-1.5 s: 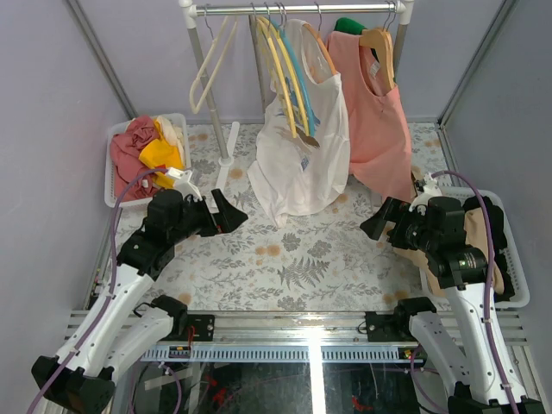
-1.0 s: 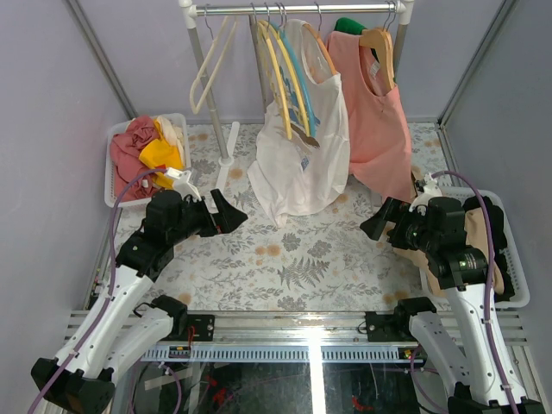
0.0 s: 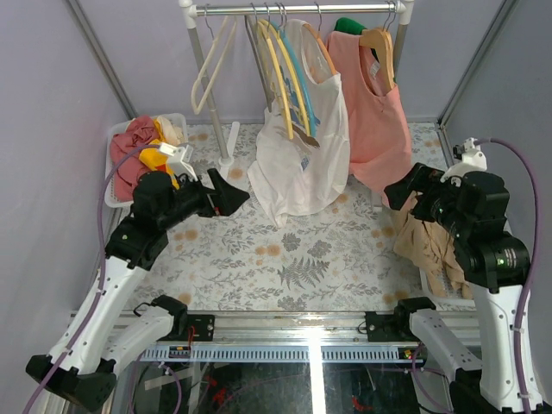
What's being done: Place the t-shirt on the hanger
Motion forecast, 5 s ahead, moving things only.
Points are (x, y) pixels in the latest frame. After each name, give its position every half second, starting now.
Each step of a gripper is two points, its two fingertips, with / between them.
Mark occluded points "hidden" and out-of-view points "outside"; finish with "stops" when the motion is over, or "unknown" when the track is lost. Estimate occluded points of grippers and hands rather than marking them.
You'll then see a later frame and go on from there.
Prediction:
tan t-shirt: (440, 237) (440, 237) (440, 237) (440, 237) (440, 237) (438, 235) (441, 221) (432, 184) (388, 178) (350, 197) (330, 224)
robot's left gripper: (226, 193)/(249, 194) (230, 203)/(253, 203) (228, 203)/(251, 204) (225, 203)/(248, 204) (225, 205)/(249, 206) (226, 200)/(250, 202) (228, 196)/(252, 199) (228, 190)/(251, 195) (232, 192)/(252, 200) (249, 202)/(260, 213) (251, 215)/(264, 223)
robot's right gripper: (386, 186)/(416, 194) (404, 206)/(426, 215) (425, 199)/(439, 209) (415, 191)/(429, 201) (430, 196)/(435, 199) (440, 182)/(440, 182) (464, 141)/(464, 141) (458, 97)/(458, 97) (442, 60)/(442, 60) (389, 99)/(389, 99) (313, 177)/(313, 177)

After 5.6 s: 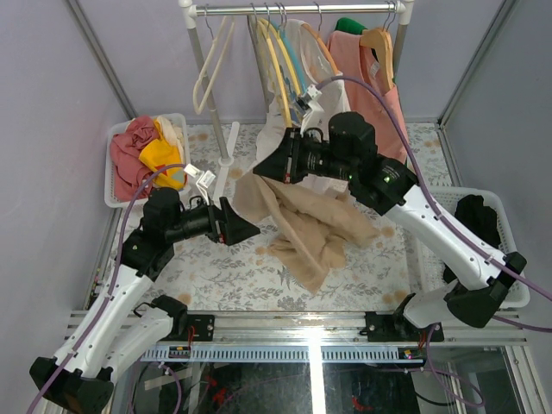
tan t-shirt: (305, 222) (278, 237) (282, 239) (283, 238) (282, 228) (297, 217) (315, 221) (329, 255) (336, 264) stops
robot's left gripper: (246, 223)/(262, 230) (248, 223)/(263, 228) (256, 224)/(272, 229) (259, 222)/(267, 223) (254, 205)/(254, 205) (252, 153)/(252, 153) (283, 207)/(283, 207) (343, 244)/(343, 244) (364, 233)/(375, 243) (304, 226)/(324, 239) (254, 258)/(278, 267)
robot's right gripper: (254, 169)/(254, 169) (252, 172)/(252, 172) (262, 171)/(262, 171) (267, 164)/(267, 164) (298, 157)/(298, 157) (342, 125)/(342, 125) (358, 197)/(358, 197) (396, 227)/(396, 227) (399, 228)/(416, 231) (351, 244)/(369, 242) (332, 263)/(347, 259)

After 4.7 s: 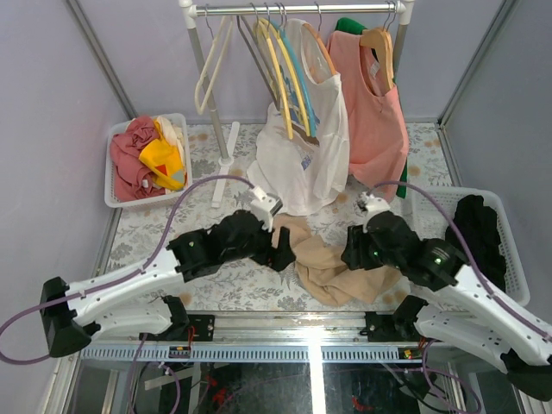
tan t-shirt: (332, 264) (332, 264) (332, 264) (332, 264) (324, 262) (323, 262) (330, 259) (333, 257) (332, 255) (324, 246) (303, 215)
robot's left gripper: (275, 245)/(296, 257) (253, 253)/(276, 259) (257, 252)/(279, 257) (265, 250)/(267, 251) (260, 226)/(261, 226) (238, 187)/(240, 187) (256, 239)/(265, 243) (263, 247)/(276, 253) (270, 238)/(280, 241) (269, 215)/(269, 215) (231, 138)/(231, 138)
robot's right gripper: (340, 257)/(355, 253) (328, 268)/(343, 263) (322, 286)/(340, 278) (331, 284)/(342, 278) (338, 263)/(338, 263) (344, 243)/(344, 243) (330, 224)/(330, 224) (311, 209)/(311, 209) (313, 205)/(313, 205) (331, 205)/(331, 205) (336, 171)/(336, 171)

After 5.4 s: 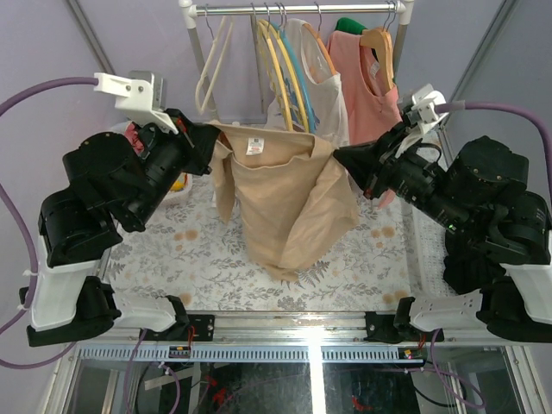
tan t-shirt: (286, 191) (294, 244) (300, 267) (301, 264) (301, 262) (301, 262) (301, 262) (301, 262) (300, 260) (299, 255) (298, 252)
robot's left gripper: (216, 121)/(216, 121) (258, 223)/(258, 223) (273, 242)/(273, 242) (277, 229)/(277, 229) (281, 227)/(281, 227) (280, 227)/(280, 227) (281, 227)/(281, 227) (279, 230)/(279, 230) (277, 229)/(277, 229) (265, 212)/(271, 213) (266, 204)/(280, 205)
robot's right gripper: (335, 149)/(335, 149) (339, 234)/(339, 234) (345, 249)/(345, 249) (340, 234)/(354, 233) (324, 228)/(337, 226) (321, 230)/(335, 228) (320, 221)/(336, 219) (327, 234)/(342, 230) (341, 231)/(341, 231) (343, 216)/(343, 216) (342, 211)/(342, 211)

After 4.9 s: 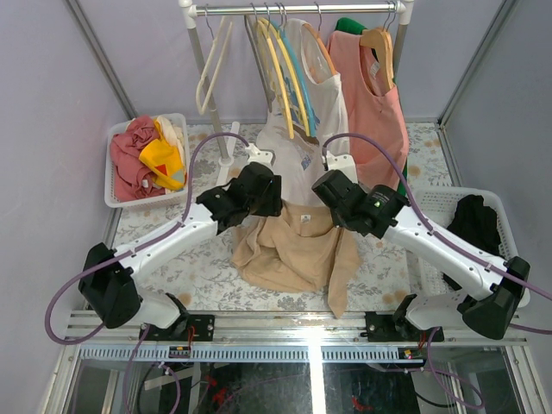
tan t-shirt: (298, 251) (298, 254) (298, 254) (298, 253) (298, 236) (301, 179) (299, 208) (297, 240) (296, 260) (296, 256) (295, 253)
robot's left gripper: (267, 203)/(280, 204) (269, 219)/(283, 221) (270, 222)/(286, 224) (277, 222)/(278, 222) (275, 184)/(275, 184) (249, 102)/(249, 102) (254, 160)/(254, 160) (260, 260)/(260, 260) (268, 236)/(268, 236) (264, 224)/(264, 224) (265, 223)/(265, 223)
robot's right gripper: (342, 211)/(342, 211) (345, 213)/(345, 213) (343, 215)/(343, 215) (345, 217)/(345, 217) (345, 203)/(345, 203) (370, 101)/(370, 101) (344, 172)/(344, 172) (340, 250)/(340, 250) (325, 233)/(325, 233) (330, 228)/(330, 228) (328, 228)/(328, 228)

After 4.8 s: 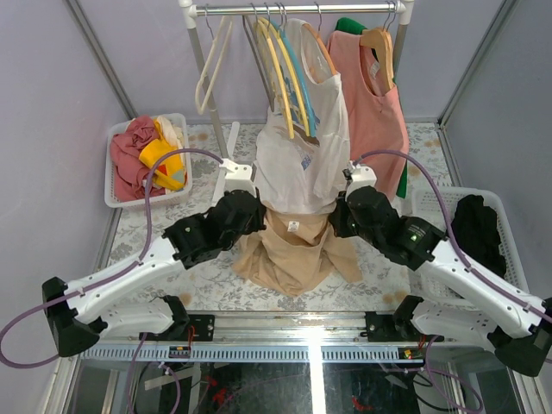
robot's left gripper: (265, 208)/(265, 208) (266, 240)/(266, 240) (275, 221)/(275, 221) (273, 223)/(273, 223) (270, 224)/(270, 224) (267, 217)/(267, 217) (264, 228)/(264, 228) stops
robot's right gripper: (330, 217)/(330, 217) (328, 238)/(330, 237) (302, 238)/(320, 226) (294, 236)/(310, 218) (301, 217)/(301, 217) (297, 205)/(301, 201) (301, 187)/(319, 176) (286, 109)/(307, 103) (301, 78)/(321, 74) (293, 82)/(308, 78) (290, 89)/(307, 84)

